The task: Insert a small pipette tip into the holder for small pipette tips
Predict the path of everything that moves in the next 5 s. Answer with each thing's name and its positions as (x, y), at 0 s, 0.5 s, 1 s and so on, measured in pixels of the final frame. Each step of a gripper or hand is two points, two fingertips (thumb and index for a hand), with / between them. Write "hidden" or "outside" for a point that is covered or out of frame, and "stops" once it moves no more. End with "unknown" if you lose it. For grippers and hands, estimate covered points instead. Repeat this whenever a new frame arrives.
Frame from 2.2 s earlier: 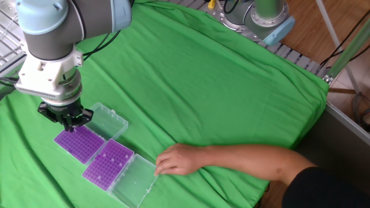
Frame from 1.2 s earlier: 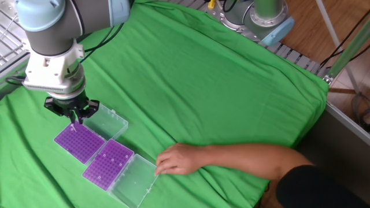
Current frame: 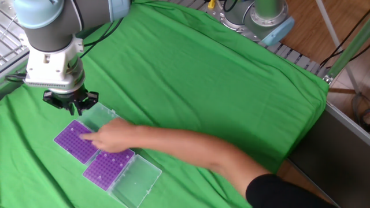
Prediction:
small clear pipette tip: (82, 139) (87, 155) (87, 155) hidden (115, 130) (90, 126) (74, 125) (73, 129) (73, 131) hidden hidden
human hand: (92, 143)/(80, 136) (87, 149)/(82, 146) (84, 156)/(79, 153) (94, 151)/(89, 148) (117, 131)/(114, 128) (92, 127)/(89, 123) (75, 126)/(73, 122) (83, 125)/(82, 120) (110, 131)/(106, 126) (152, 157)/(144, 150) (160, 172)/(149, 166)
gripper: (83, 113)/(74, 113) (83, 110)/(74, 109) (88, 115)/(78, 114) (88, 115)/(79, 114) (89, 110)/(79, 109) (91, 113)/(81, 111) (93, 116)/(83, 114) (93, 117)/(82, 116) (94, 120)/(83, 118) (102, 131)/(91, 129) (109, 145)/(99, 142)

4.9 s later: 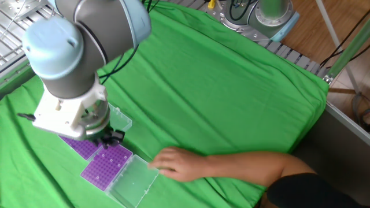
small clear pipette tip: (103, 155) (103, 155) (103, 155) (103, 155) (103, 155) (103, 156) (103, 156) (102, 156) (102, 155) (98, 152) (91, 146)
human hand: (160, 172)/(149, 166) (160, 175)/(151, 170) (161, 178)/(154, 174) stops
gripper: (109, 144)/(99, 142) (108, 153)/(98, 150) (110, 155)/(100, 153) (110, 156)/(100, 153) (109, 156)/(101, 154) (109, 157)/(101, 155) (107, 158)/(103, 157) (104, 156)/(104, 155) (103, 153)/(103, 153) (101, 150)/(101, 150) (93, 143)/(92, 143)

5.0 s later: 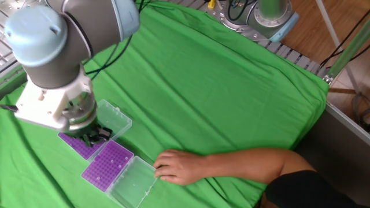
small clear pipette tip: (91, 146) (82, 137) (78, 132) (77, 129) (78, 130) (78, 130) (79, 130) (80, 129) (79, 131) stops
human hand: (160, 178)/(154, 176) (160, 178)/(154, 176) (160, 178)/(154, 176) (157, 174)/(151, 171) (141, 154)/(135, 149) (125, 133)/(119, 128) (125, 133)/(120, 128) (125, 133)/(119, 129) (122, 131)/(121, 128) stops
gripper: (94, 144)/(93, 144) (82, 135)/(82, 135) (79, 128)/(78, 128) (79, 127)/(78, 127) (79, 127)/(79, 127) (80, 128)/(79, 128) (80, 126)/(80, 126) (81, 126)/(81, 126) (81, 128)/(81, 128) stops

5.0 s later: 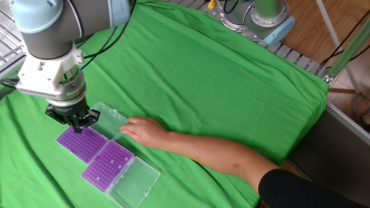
human hand: (121, 131)/(120, 129) (121, 131)/(120, 129) (121, 131)/(120, 129) (121, 131)/(120, 129) (121, 131)/(120, 129) (121, 131)/(120, 129) (121, 131)/(120, 128) (121, 131)/(120, 128) (121, 132)/(120, 129) (125, 130)/(121, 126) (137, 148)/(131, 141)
gripper: (81, 130)/(80, 130) (80, 131)/(80, 131) (81, 130)/(80, 130) (81, 130)/(80, 130) (85, 131)/(78, 130) (87, 129)/(77, 128) (86, 128)/(76, 127) (83, 130)/(73, 129) (83, 132)/(73, 130) (94, 134)/(85, 132) (114, 149)/(105, 145)

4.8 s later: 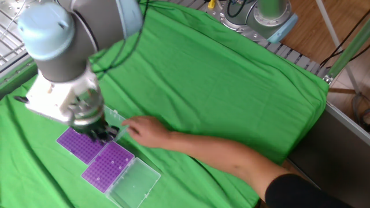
human hand: (128, 129)/(122, 124) (151, 175)/(146, 167) (156, 184)/(154, 177) stops
gripper: (105, 142)/(96, 139) (120, 156)/(112, 151) (128, 161)/(121, 156) (131, 161)/(124, 156) (131, 159)/(124, 154) (131, 159)/(125, 155) (131, 159)/(125, 155) (131, 159)/(125, 155) (131, 159)/(125, 155) (131, 160)/(126, 157) (128, 159)/(128, 159)

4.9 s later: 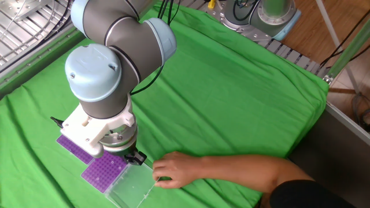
small clear pipette tip: (127, 160) (125, 159) (114, 154) (99, 149) (79, 145) (70, 145) (71, 141) (73, 138) (75, 138) stops
human hand: (154, 185)/(153, 179) (153, 184)/(152, 177) (154, 185)/(153, 178) (146, 170)/(144, 161) (128, 137)/(121, 127) (125, 138)/(118, 129) (125, 140)/(115, 132) stops
gripper: (129, 159)/(127, 159) (127, 156)/(126, 156) (122, 153)/(122, 153) (104, 147)/(103, 146) (81, 142)/(81, 141) (71, 142)/(71, 142) (71, 137)/(70, 137) (76, 134)/(75, 134) (77, 135)/(76, 135) stops

